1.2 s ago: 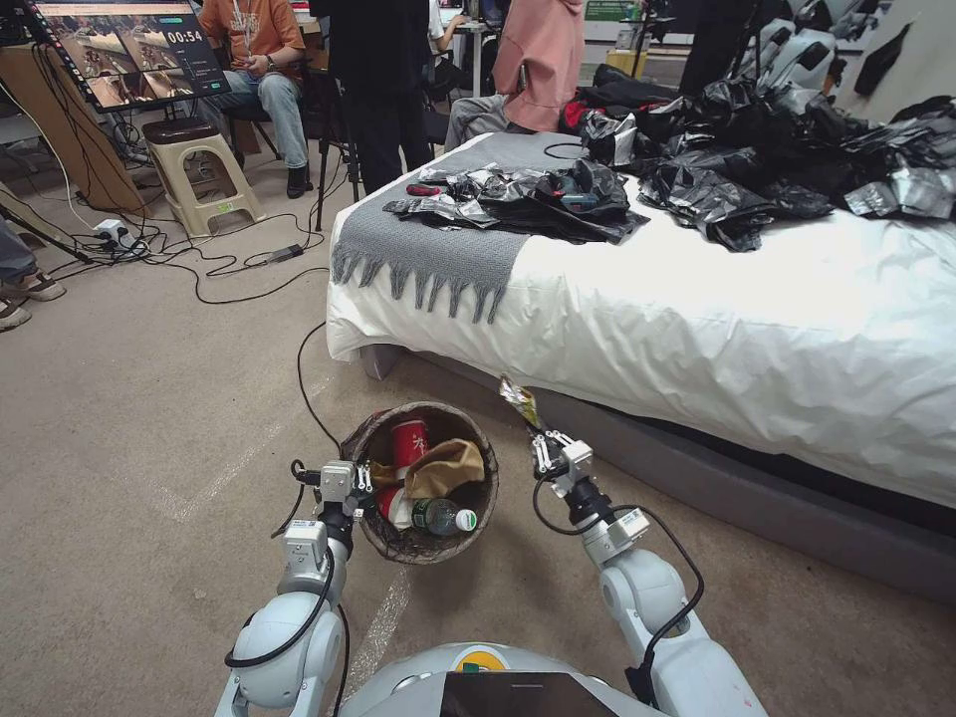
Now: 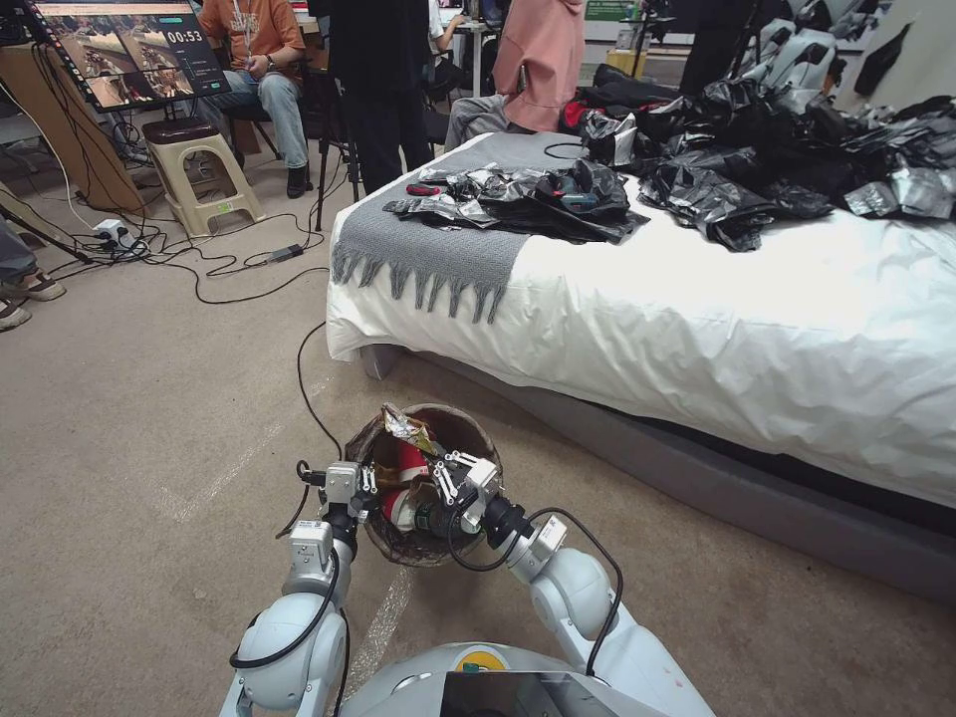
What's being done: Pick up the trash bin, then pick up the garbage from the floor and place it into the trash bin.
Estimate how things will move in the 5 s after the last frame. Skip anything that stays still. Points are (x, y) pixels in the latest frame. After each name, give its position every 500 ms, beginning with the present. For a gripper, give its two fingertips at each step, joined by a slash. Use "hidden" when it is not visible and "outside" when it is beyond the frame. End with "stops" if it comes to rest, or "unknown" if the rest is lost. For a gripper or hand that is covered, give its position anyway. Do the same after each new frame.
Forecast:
gold foil snack wrapper: (408, 430) (410, 439) (412, 447) (411, 449) (410, 450) (406, 450) stops
robot's right gripper: (413, 440)/(413, 440) (411, 448)/(407, 452) (425, 445)/(397, 472) (440, 441)/(395, 488) (489, 403)/(437, 446) (606, 411)/(546, 420) (608, 424)/(549, 431) (608, 420)/(549, 427) stops

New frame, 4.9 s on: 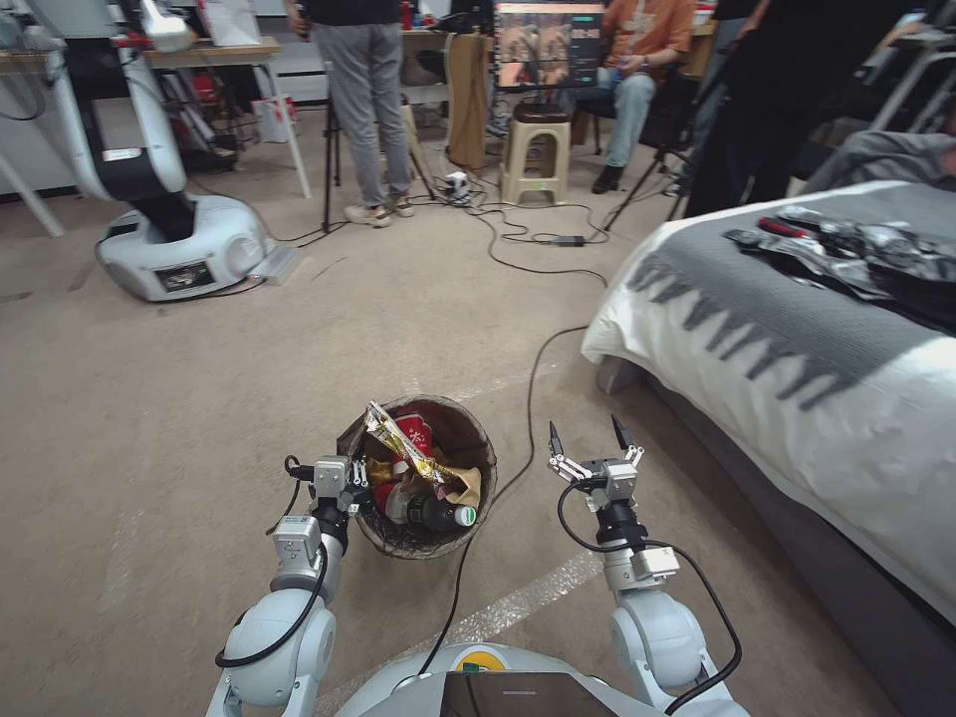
round trash bin with brown liner: (420, 477) (420, 477) (417, 485) (414, 493) (409, 501) (405, 509) (421, 501) (433, 494) stops
gold foil snack wrapper: (405, 444) (405, 444) (402, 451) (399, 459) (393, 465) (387, 470) (413, 452) (433, 438) stops
robot's left gripper: (364, 437)/(366, 437) (364, 437)/(366, 437) (364, 440)/(366, 440) (363, 442)/(365, 442) (356, 478)/(358, 478) (356, 490)/(359, 490) (348, 494)/(381, 488) (335, 489)/(389, 480) (339, 445)/(395, 441) (324, 415)/(388, 420) (317, 419)/(381, 422)

